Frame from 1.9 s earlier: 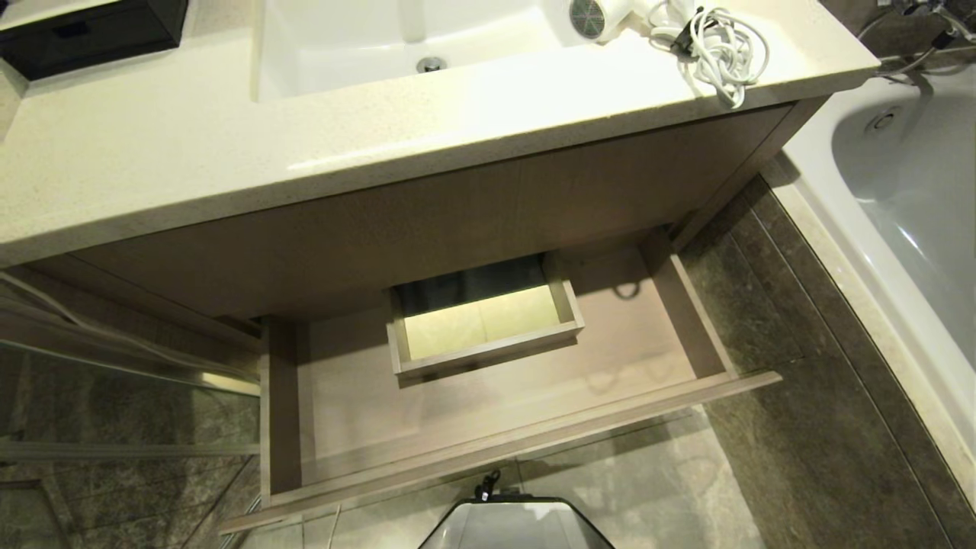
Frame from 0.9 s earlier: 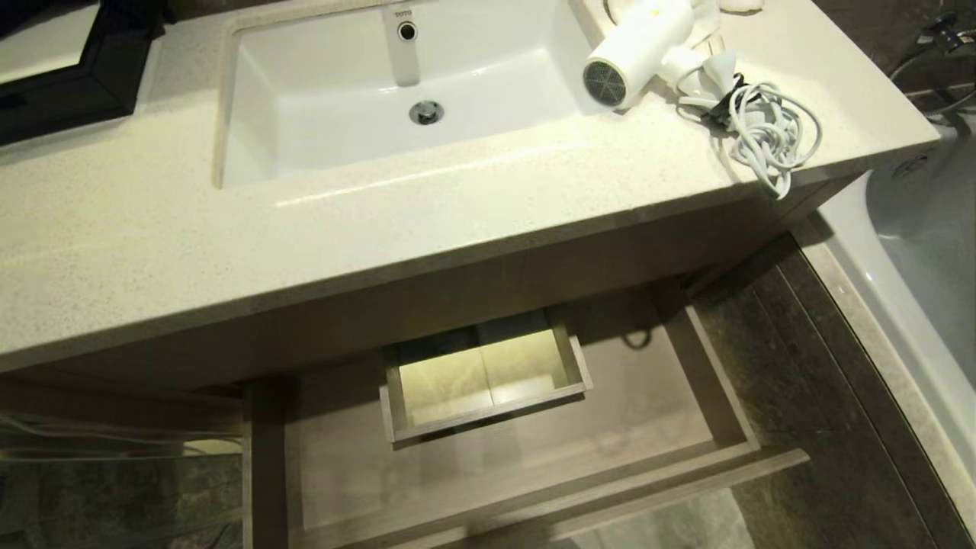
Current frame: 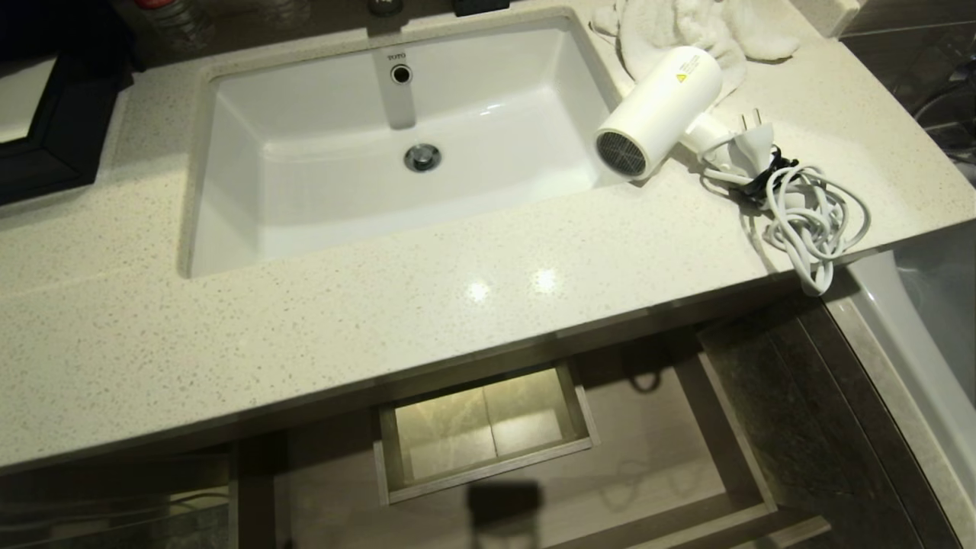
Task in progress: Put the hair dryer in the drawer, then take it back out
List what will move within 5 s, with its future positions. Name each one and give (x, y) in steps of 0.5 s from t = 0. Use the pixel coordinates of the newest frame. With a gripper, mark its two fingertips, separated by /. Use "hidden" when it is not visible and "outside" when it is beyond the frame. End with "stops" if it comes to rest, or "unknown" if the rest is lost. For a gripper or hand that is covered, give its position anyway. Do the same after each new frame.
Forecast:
white hair dryer: (689, 127) (689, 127) (684, 133) (682, 139) (671, 152) (661, 170) (749, 191) (825, 206) stops
wooden drawer: (499, 482) (499, 482) (499, 481) (499, 480) (499, 480) (500, 479) (528, 480) (552, 480) stops

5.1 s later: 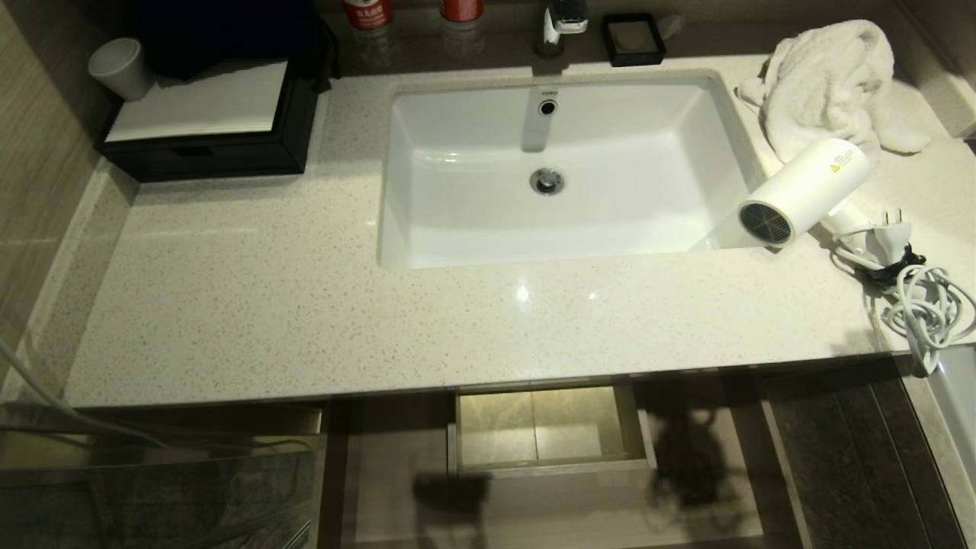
white hair dryer: (830, 204) (830, 204) (830, 204) (830, 204) (830, 204) (844, 200) (860, 195) (894, 201) (916, 211) (952, 220) (960, 235)
wooden drawer: (552, 480) (552, 480) (552, 480) (552, 480) (552, 480) (552, 480) (552, 480) (552, 480) (552, 480) (552, 480) (549, 455)
robot's right gripper: outside (949, 292)/outside (891, 263)/outside (848, 257)/(921, 226) (846, 249)/(884, 229) (863, 244)/(887, 231) (899, 216)/(925, 202) (952, 200)/outside outside outside outside

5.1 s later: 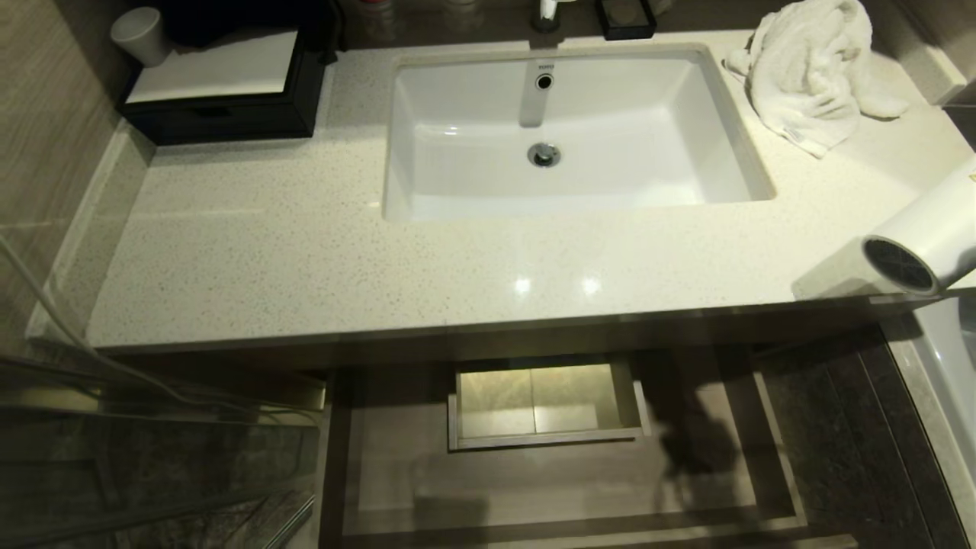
white hair dryer: (961, 236) (960, 259) (958, 282) (958, 298) (959, 301) (961, 303) (959, 299) (957, 297) (956, 297) (955, 296) (949, 303)
wooden drawer: (549, 451) (547, 419) (544, 386) (544, 362) (545, 355) (547, 348) (551, 341) (555, 333) (559, 324) (564, 319) (567, 322)

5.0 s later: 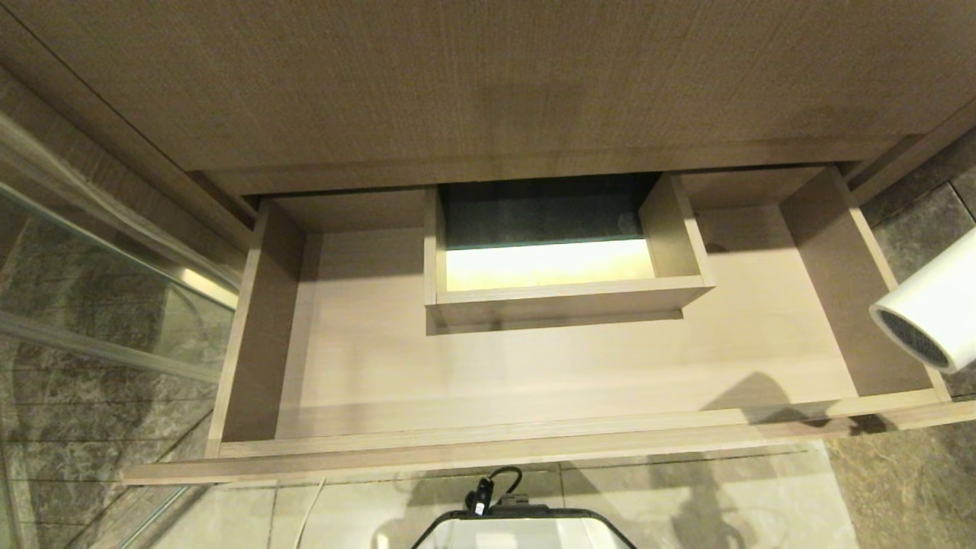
white hair dryer: (949, 303) (916, 316) (813, 277) (763, 238) (768, 240) (761, 241) (750, 238) (769, 249) (778, 266) stops
robot's right gripper: outside outside (830, 269)/(848, 261) (807, 220)/(823, 213) (809, 236)/(825, 229) (785, 227)/(799, 221) (772, 233)/(784, 227) (792, 238)/(802, 233) (807, 246)/(821, 240) (799, 252)/(837, 233) (860, 263)/(888, 251)

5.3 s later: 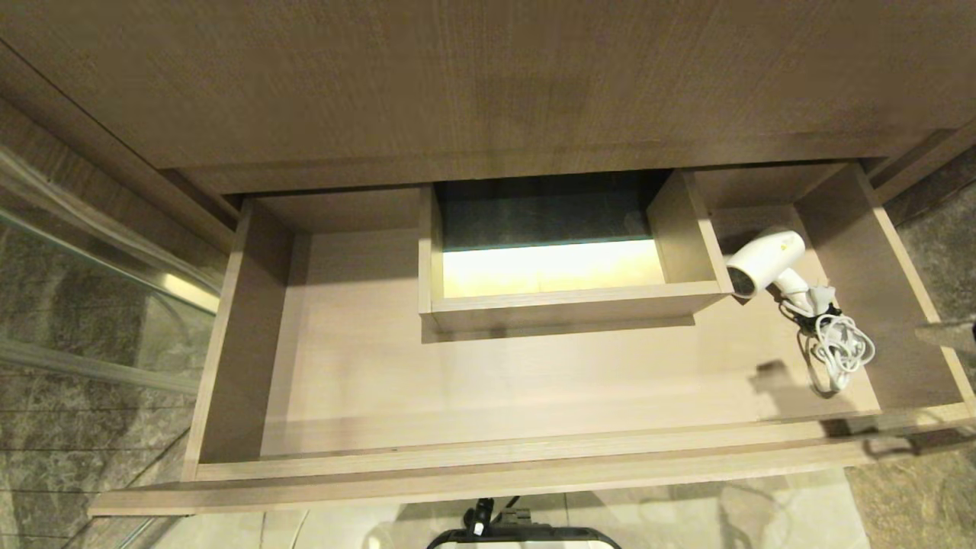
white hair dryer: (781, 273) (781, 273) (781, 273) (781, 273) (768, 242) (755, 212) hidden hidden hidden hidden hidden
wooden drawer: (569, 332) (569, 332) (569, 332) (569, 332) (565, 303) (559, 249) (554, 204) stops
robot's right gripper: (928, 327)/(930, 326) outside outside outside (968, 416)/(971, 415) (917, 222)/(919, 222) (919, 317)/(922, 316) (929, 351)/(932, 351) (918, 387)/(932, 371) (815, 379)/(846, 304) (696, 406)/(693, 295)

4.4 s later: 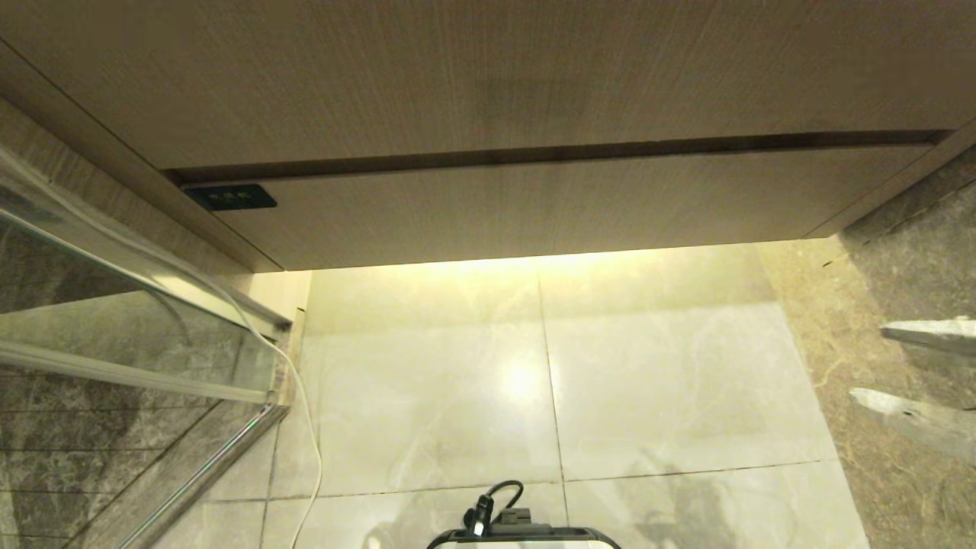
wooden drawer: (554, 203) (554, 203) (554, 203) (554, 203) (554, 203) (554, 203) (554, 203) (554, 203) (554, 203) (554, 210) (555, 224)
robot's right gripper: (854, 392)/(889, 325) (704, 406)/(702, 296) (701, 352)/(712, 251) (674, 297)/(695, 200) (636, 237)/(665, 145) (620, 229)/(647, 144) (613, 224)/(638, 145) (613, 220)/(639, 143) (615, 224)/(640, 149) (624, 247)/(643, 173) (633, 262)/(649, 188)

